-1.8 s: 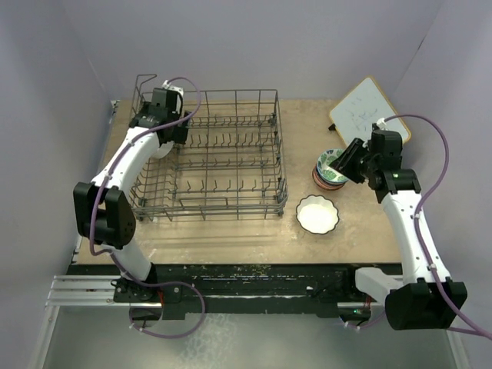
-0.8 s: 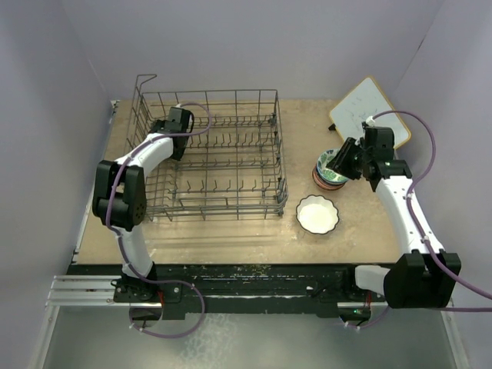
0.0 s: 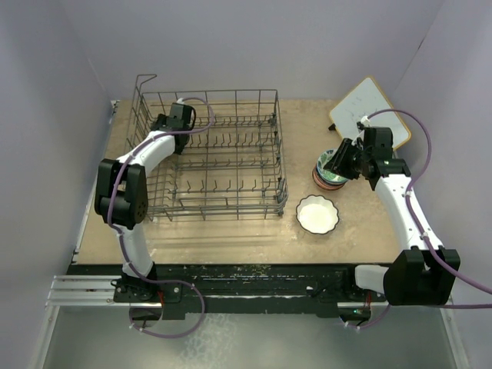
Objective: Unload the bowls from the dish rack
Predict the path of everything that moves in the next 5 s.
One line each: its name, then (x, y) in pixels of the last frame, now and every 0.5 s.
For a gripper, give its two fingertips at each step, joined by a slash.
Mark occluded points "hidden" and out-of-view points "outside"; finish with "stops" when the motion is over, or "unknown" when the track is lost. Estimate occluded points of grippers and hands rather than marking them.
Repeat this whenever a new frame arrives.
white two-handled bowl: hidden hidden (160, 140) (158, 135) (158, 137) (156, 137) hidden hidden (199, 111) (216, 124) (238, 141)
robot's left gripper: (152, 141)/(169, 148) (155, 131)/(169, 138) (156, 110)/(171, 115) (148, 127)/(167, 131) (142, 133)/(162, 132) (139, 132)/(153, 132) (139, 135)/(146, 137) (141, 121)/(147, 124) (163, 105)/(170, 106) (212, 135)/(218, 135) (225, 150)/(232, 149)
robot's right gripper: (325, 167)/(331, 169) (325, 167)/(330, 169) (324, 167)/(330, 169) (325, 166)/(330, 169) (325, 168)/(330, 170) (324, 170)/(329, 172) (324, 171)/(329, 173) (323, 171)/(328, 174) (324, 165)/(329, 167) (302, 140)/(318, 140) (262, 141)/(275, 138)

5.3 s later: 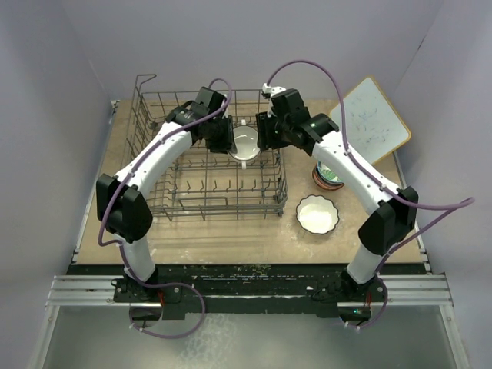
white two-handled bowl: (244, 143) (247, 145) (251, 147) (273, 164) (313, 199) (311, 208) stops
robot's left gripper: (230, 151)/(237, 150) (231, 151)/(237, 150) (228, 144)/(251, 142) (210, 127)/(237, 125) (214, 136)/(240, 135) (215, 141)/(240, 139) (214, 146)/(239, 144) (213, 148)/(238, 146) (214, 148)/(239, 146) (214, 147)/(239, 145) (211, 145)/(237, 143)
robot's right gripper: (260, 144)/(272, 141) (258, 141)/(262, 140) (263, 146)/(263, 146) (291, 152)/(292, 152) (327, 205)/(328, 205) (321, 214)/(321, 214) (322, 216)/(322, 216) (318, 215)/(324, 217) (316, 213)/(331, 218) (323, 189)/(335, 192) (292, 161)/(302, 162)

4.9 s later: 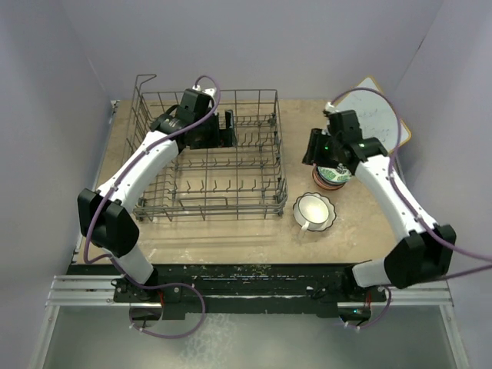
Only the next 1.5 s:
robot's right gripper: (303, 161)/(315, 163) (280, 165)/(281, 165) (267, 166)/(277, 166) (280, 152)/(302, 152)

